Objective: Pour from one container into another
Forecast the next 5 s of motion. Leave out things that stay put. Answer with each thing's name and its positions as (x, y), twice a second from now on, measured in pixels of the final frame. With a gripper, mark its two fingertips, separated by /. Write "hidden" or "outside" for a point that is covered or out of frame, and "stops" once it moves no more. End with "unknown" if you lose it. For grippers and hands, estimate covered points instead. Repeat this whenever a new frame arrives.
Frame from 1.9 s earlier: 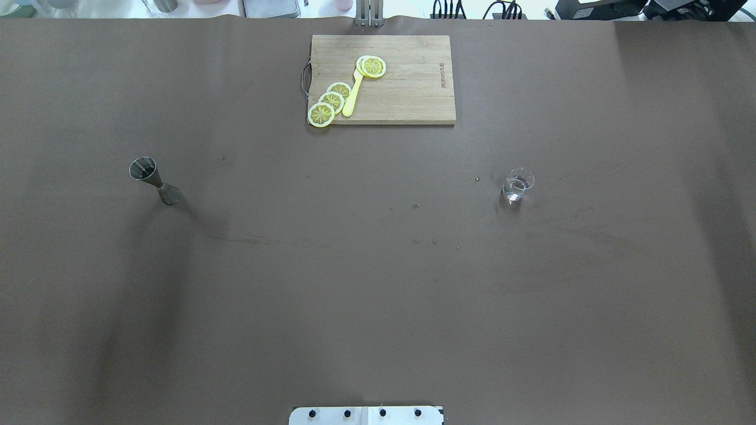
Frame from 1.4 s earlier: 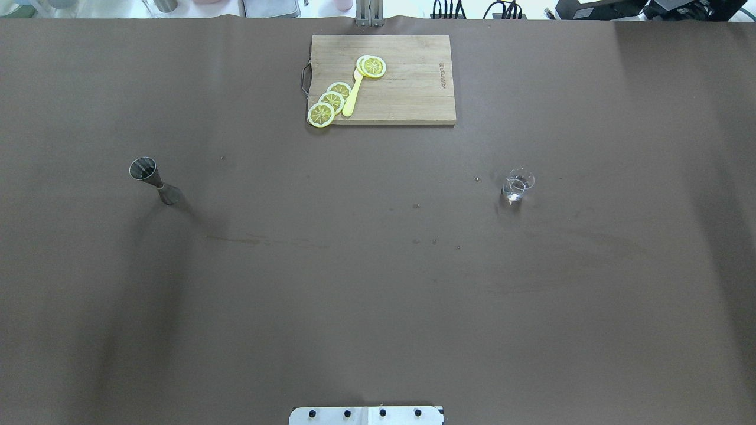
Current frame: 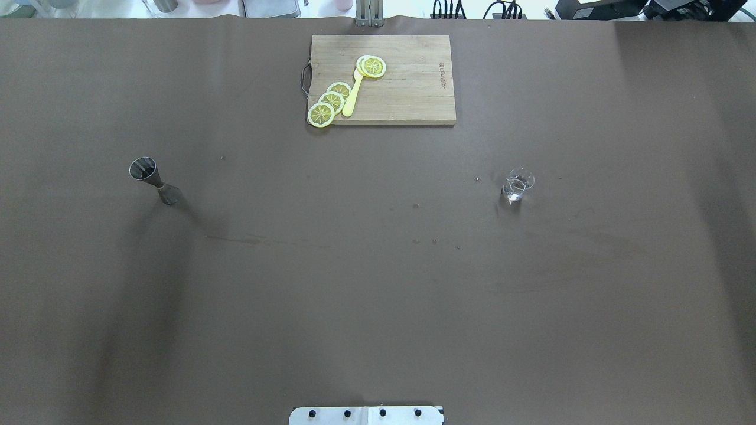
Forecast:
robot's right gripper: outside outside outside outside (717, 140)/(744, 118) (679, 124)/(702, 95) (641, 130)/(659, 94) (607, 159)/(618, 119) (587, 173)/(595, 130) (569, 205)/(572, 163) (562, 203)/(562, 162)

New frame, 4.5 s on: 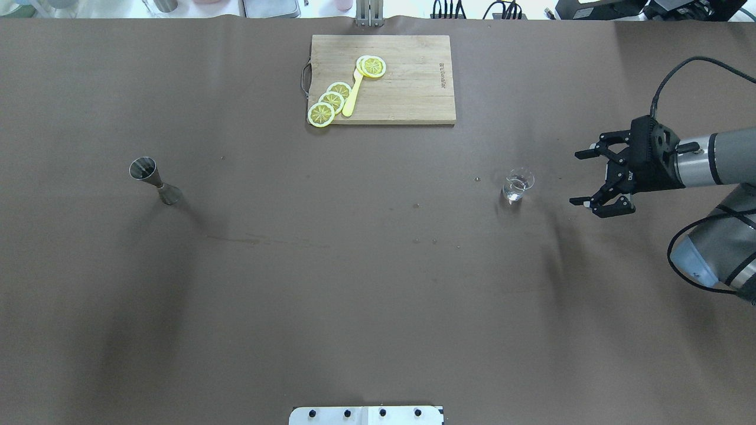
robot's left gripper: outside outside outside outside/(35, 113) (71, 152)/(122, 141) (84, 195)/(135, 191) (106, 197)/(156, 196) (124, 214)/(173, 207) (106, 202)/(155, 193) (123, 197)/(169, 188) (122, 199)/(168, 190)
robot's right gripper: (568, 207)/(571, 165) (563, 202)/(563, 162) (564, 201)/(564, 161) (563, 201)/(565, 162) (560, 196)/(564, 157) (553, 189)/(560, 151) (531, 200)/(541, 163) (522, 210)/(533, 172) (522, 211)/(533, 174) (515, 207)/(526, 172) (510, 203)/(521, 170)

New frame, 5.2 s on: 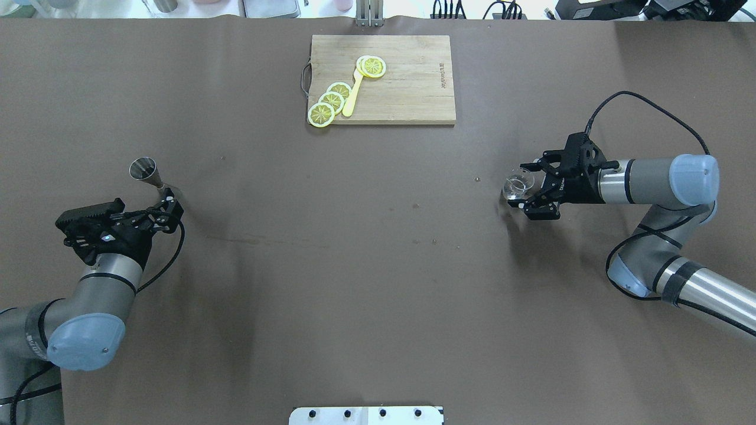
small clear glass cup: (516, 187) (516, 187) (516, 187) (516, 186) (517, 185) (519, 180) (529, 159) (528, 141) (520, 126) (508, 120) (496, 125)
robot's left gripper: (124, 200)/(170, 191) (128, 199)/(172, 189) (136, 195)/(179, 186) (134, 191)/(178, 182) (133, 190)/(175, 181) (132, 189)/(173, 181) (138, 184)/(174, 176) (142, 177)/(172, 170) stops
robot's right gripper: (510, 202)/(521, 169) (509, 201)/(520, 169) (506, 198)/(516, 169) (506, 195)/(515, 171) (506, 193)/(513, 173) (506, 189)/(512, 171) (517, 168)/(524, 149) (516, 150)/(523, 130) (507, 141)/(512, 118) (492, 135)/(498, 110) (481, 143)/(485, 117)

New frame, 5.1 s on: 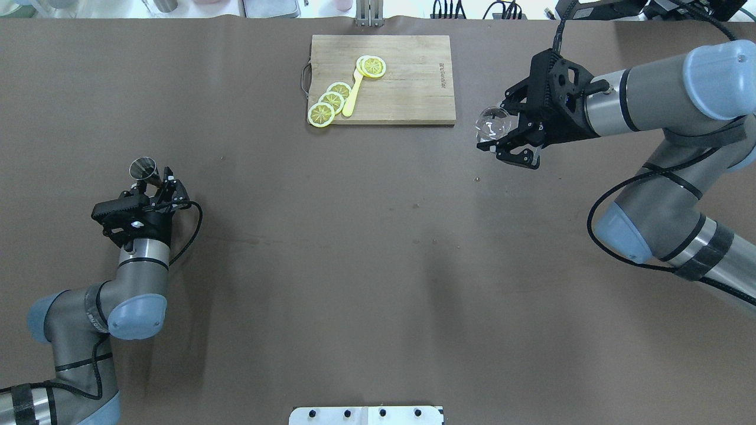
steel double-cone jigger: (156, 182) (152, 179) (167, 162) (192, 136) (261, 118) (331, 122) (352, 135) (366, 170) (380, 204) (402, 221) (415, 227)
small clear glass cup: (494, 126) (489, 128) (488, 132) (487, 138) (487, 139) (487, 140) (489, 141) (493, 141) (497, 142) (501, 129) (495, 139)
robot's left gripper: (146, 174)/(170, 169) (151, 172)/(165, 169) (151, 152)/(161, 150) (183, 134)/(194, 134) (268, 117)/(278, 120) (340, 125)/(350, 131) (361, 143)/(369, 150) (377, 174)/(385, 182) (387, 211)/(395, 218) (408, 224)/(414, 233) (422, 225)/(428, 236)
robot's right gripper: (479, 145)/(482, 118) (474, 150)/(477, 124) (471, 159)/(473, 133) (470, 161)/(472, 135) (471, 161)/(473, 135) (471, 161)/(473, 135) (473, 162)/(475, 136) (482, 166)/(484, 140) (483, 165)/(486, 139) (484, 152)/(488, 126) (484, 152)/(486, 123)

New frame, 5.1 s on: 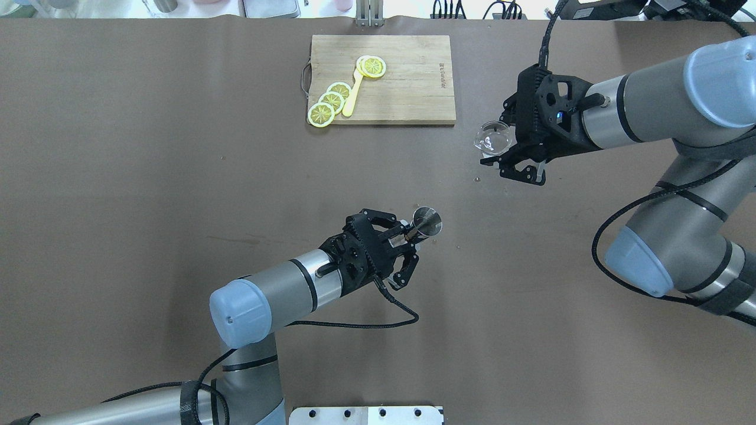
steel double-cone jigger: (417, 228) (410, 225) (401, 221) (401, 221) (405, 224) (412, 224) stops
small clear glass cup: (494, 141) (490, 161) (483, 186) (476, 192) (463, 196) (456, 193) (457, 191) (464, 190) (468, 194) (466, 205) (463, 207)
robot's left gripper: (422, 225)/(428, 235) (414, 220)/(420, 230) (407, 212)/(413, 223) (408, 213)/(414, 223) (412, 216)/(418, 226) (419, 217)/(425, 227) stops
robot's right gripper: (483, 156)/(485, 128) (480, 187)/(478, 157) (477, 209)/(472, 179) (473, 214)/(466, 185) (462, 217)/(457, 187) (455, 219)/(450, 189) (458, 215)/(454, 185) (467, 214)/(464, 183) (472, 221)/(469, 191) (473, 228)/(470, 198) (471, 231)/(468, 201)

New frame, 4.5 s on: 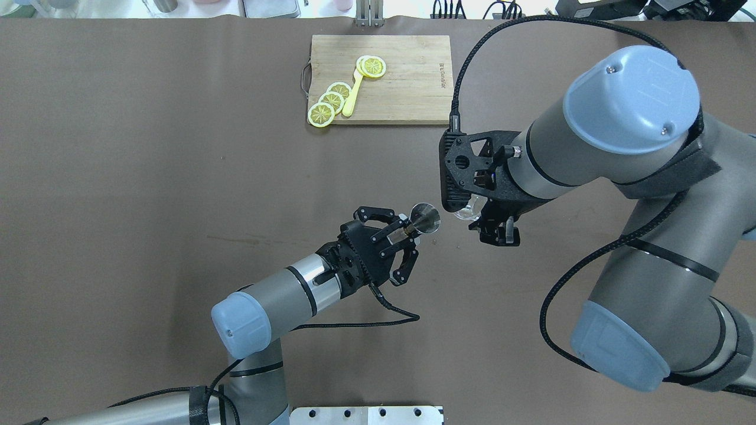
small clear glass cup: (465, 205) (462, 207) (459, 208) (453, 211) (447, 214) (439, 212) (437, 209) stops
robot's right gripper: (473, 228)/(470, 198) (471, 231)/(468, 200) (470, 230)/(467, 200) (465, 233)/(462, 202) (458, 237)/(457, 207) (456, 234)/(455, 203) (457, 227)/(455, 196) stops

